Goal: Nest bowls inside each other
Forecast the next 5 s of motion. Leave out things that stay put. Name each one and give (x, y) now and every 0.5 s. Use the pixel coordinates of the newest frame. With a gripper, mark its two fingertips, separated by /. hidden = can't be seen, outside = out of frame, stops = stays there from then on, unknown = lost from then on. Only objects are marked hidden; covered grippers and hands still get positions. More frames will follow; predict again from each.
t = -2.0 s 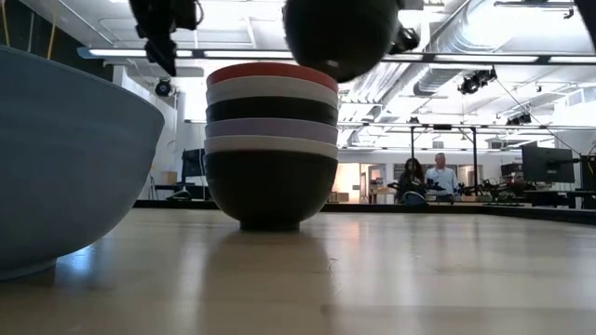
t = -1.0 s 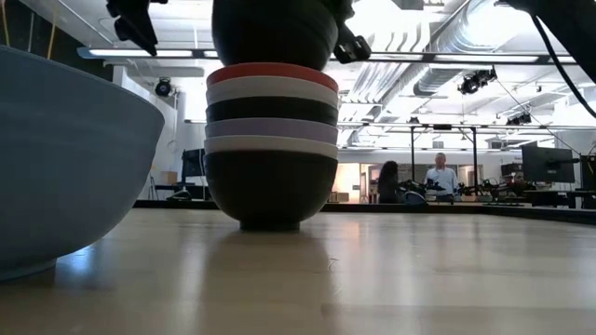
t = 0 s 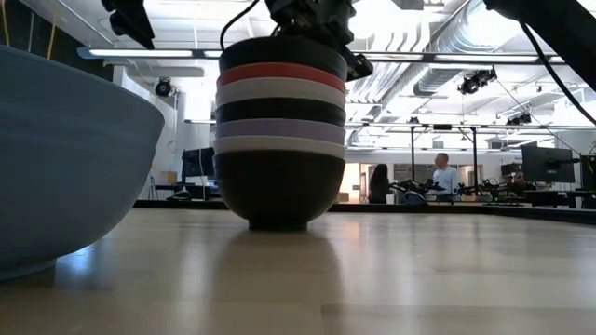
robot's left gripper: (153, 42)/(153, 32) (150, 37)/(150, 27) (150, 37)/(150, 27) (148, 53)/(145, 39) (124, 75)/(123, 62) (77, 77)/(66, 58) (70, 68)/(48, 43) (38, 75)/outside outside outside outside
robot's right gripper: (322, 97)/(322, 97) (319, 94)/(321, 96) (318, 87)/(328, 95) (323, 31)/(326, 45) (314, 25)/(311, 37) outside/(310, 3) outside outside outside outside outside

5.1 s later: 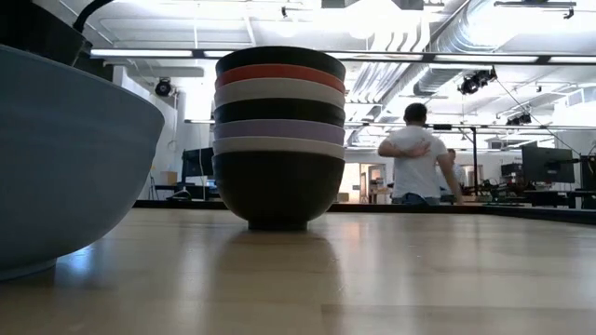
dark red bowl: (14, 58) hidden hidden (111, 4) (183, 3) (255, 2) (275, 22) (281, 47) (282, 48) (279, 42) (267, 55)
light blue bowl: (19, 160) (67, 151) stops
robot's left gripper: outside outside (51, 90)/(51, 90) (142, 41)/(142, 40) (208, 41)/(208, 41) (266, 36)/(266, 36) (271, 51)/(271, 51) (273, 65)/(273, 65) (273, 67)/(273, 67) (273, 62)/(273, 62) (260, 78)/(260, 78)

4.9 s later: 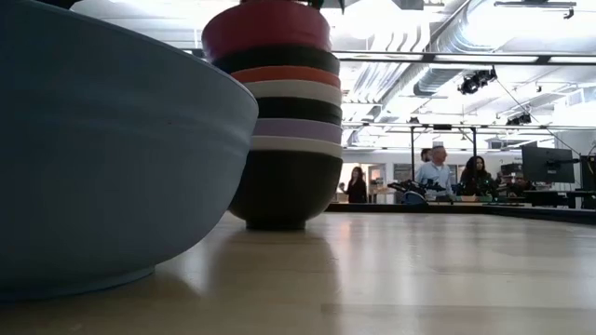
dark red bowl: (267, 53) (264, 63) (262, 66) (264, 76) (265, 82) (265, 80) stops
robot's left gripper: (263, 75)/(263, 75) (259, 82)/(259, 82) (259, 82)/(259, 81) (279, 58)/(279, 40) (278, 51)/(277, 45) (274, 54)/(274, 54) (277, 60)/(277, 60) (270, 32)/(269, 25) outside outside (189, 57)/(167, 46)

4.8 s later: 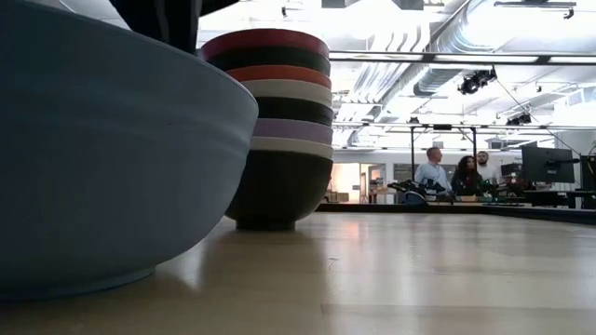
light blue bowl: (67, 151) (67, 151) (67, 151) (67, 151) (74, 147) (84, 152) (98, 157) (97, 157) (85, 156) (49, 134) (78, 22)
robot's left gripper: (189, 46)/(168, 36) (188, 79)/(166, 68) (202, 104)/(186, 94) (190, 99)/(170, 85) (167, 149)/(142, 139) (173, 132)/(151, 120) (194, 123)/(177, 115) (201, 125)/(187, 124) (181, 133)/(174, 132) (157, 118)/(157, 118) (171, 14)/(171, 14)

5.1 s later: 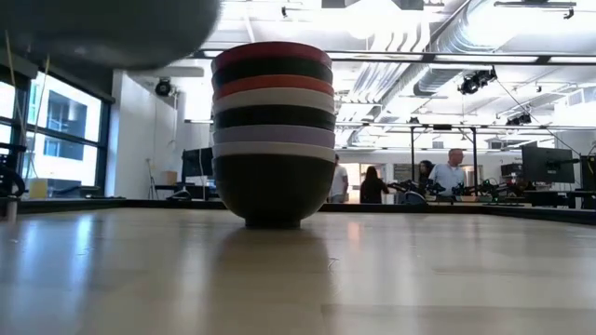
light blue bowl: (84, 0) (196, 0) (244, 10) (263, 48) (273, 73) (268, 79) (268, 78) (270, 74) (272, 69) stops
robot's left gripper: outside outside outside (290, 52)/(290, 52) (279, 83)/(279, 83) (277, 73)/(277, 73) (276, 72)/(276, 72) (282, 82)/(282, 82) (290, 80)/(289, 77) (279, 29)/(274, 18) outside

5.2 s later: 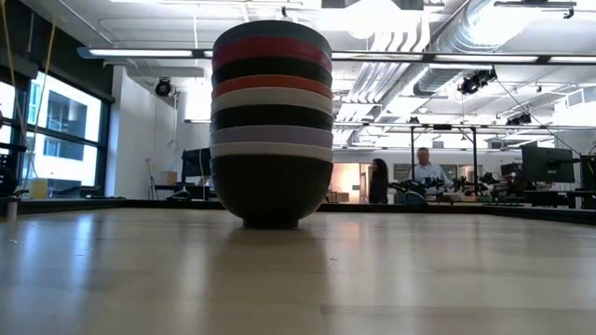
robot's left gripper: outside outside outside (173, 8)/(175, 0) (170, 30)/(169, 19) (153, 20)/(145, 10) (146, 15)/(134, 6) outside outside (151, 34)/(138, 22) (150, 57)/(136, 46)

